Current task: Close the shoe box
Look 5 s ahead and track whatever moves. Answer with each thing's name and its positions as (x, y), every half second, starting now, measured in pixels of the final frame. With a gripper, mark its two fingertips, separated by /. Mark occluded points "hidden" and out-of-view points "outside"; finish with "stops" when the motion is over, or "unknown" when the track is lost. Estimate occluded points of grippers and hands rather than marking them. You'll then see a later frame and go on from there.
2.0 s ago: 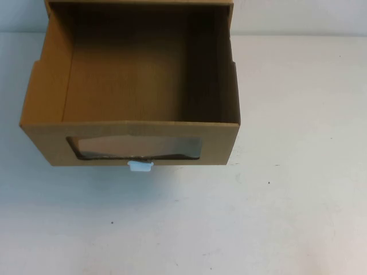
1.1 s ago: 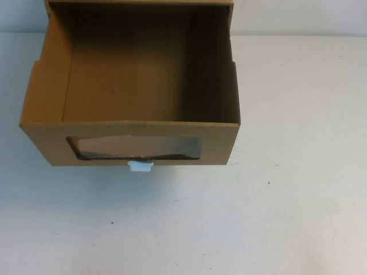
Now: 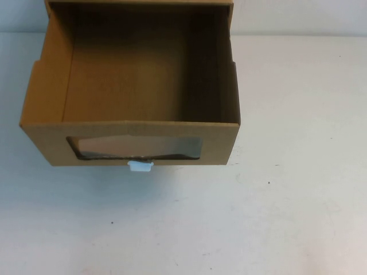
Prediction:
right gripper: outside outside outside outside outside outside outside outside (349, 212)/(351, 197) (281, 221)/(277, 201) (210, 231)/(207, 203)

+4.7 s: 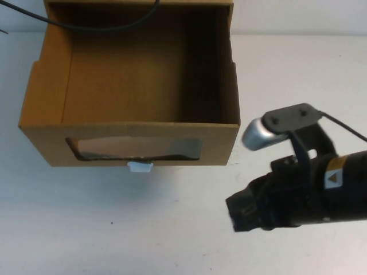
brown cardboard shoe box drawer: (134, 85) (134, 85) (134, 85) (136, 74) (137, 66) (137, 63) (137, 59) (138, 53) (138, 47) (139, 42) (140, 37)
right gripper: (235, 227)/(228, 203) (194, 234)/(193, 204) (153, 241)/(158, 205) (148, 207)/(157, 178) (147, 193)/(167, 152) (151, 195)/(193, 124) (149, 181)/(205, 100) (145, 170)/(202, 92) (141, 158)/(198, 84) (138, 142)/(197, 73) (137, 120)/(201, 57)

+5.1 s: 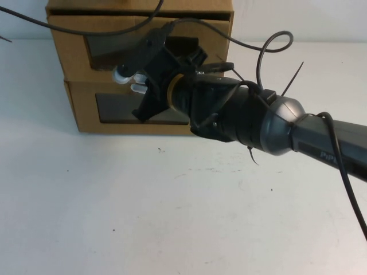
right gripper: (137, 116)/(201, 53) (130, 121)/(196, 52) (128, 80)/(205, 15) (144, 58)/(157, 21) (183, 60)/(195, 29) (221, 63)/(233, 37) (259, 65)/(272, 45) outside outside outside outside

